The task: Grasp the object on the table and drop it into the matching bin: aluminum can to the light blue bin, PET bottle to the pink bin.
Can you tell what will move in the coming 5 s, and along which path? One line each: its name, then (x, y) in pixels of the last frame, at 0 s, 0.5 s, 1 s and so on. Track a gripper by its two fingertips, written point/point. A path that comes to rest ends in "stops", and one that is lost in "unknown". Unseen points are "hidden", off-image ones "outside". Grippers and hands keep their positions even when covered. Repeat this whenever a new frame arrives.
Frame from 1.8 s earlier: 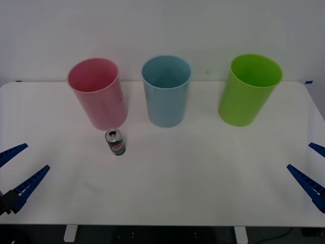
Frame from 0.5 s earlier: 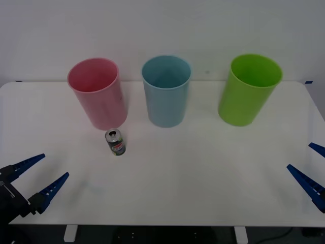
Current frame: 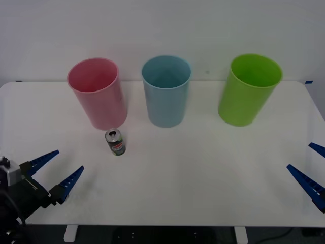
black Pepsi aluminum can: (115, 142) (115, 142) (115, 142) (115, 142) (115, 142) (115, 142) (117, 142) (109, 140) (94, 133) (87, 121) (84, 105)
robot's left gripper: (81, 168)/(58, 153) (96, 161)/(75, 147) (112, 156)/(91, 141) (125, 149)/(104, 136) (132, 145)/(112, 132) (133, 146)/(114, 132) (126, 140)/(122, 137) (118, 135)/(116, 134) (102, 130)/(100, 129) (94, 114)/(93, 113) (96, 101)/(94, 100)

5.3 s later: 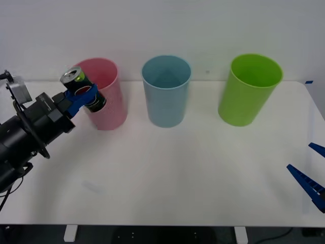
black Pepsi aluminum can: (83, 89) (99, 60) (124, 44) (147, 40) (166, 37) (170, 56) hidden hidden hidden hidden hidden
robot's left gripper: (95, 83)/(93, 82) (110, 53)/(108, 52) (134, 38)/(133, 37) (156, 36)/(154, 35) (175, 33)/(173, 32) (184, 36)/(168, 29) (187, 37)/(162, 27) (176, 36)/(152, 28) (154, 43)/(132, 36) (126, 60)/(105, 49) (95, 91)/(73, 73)

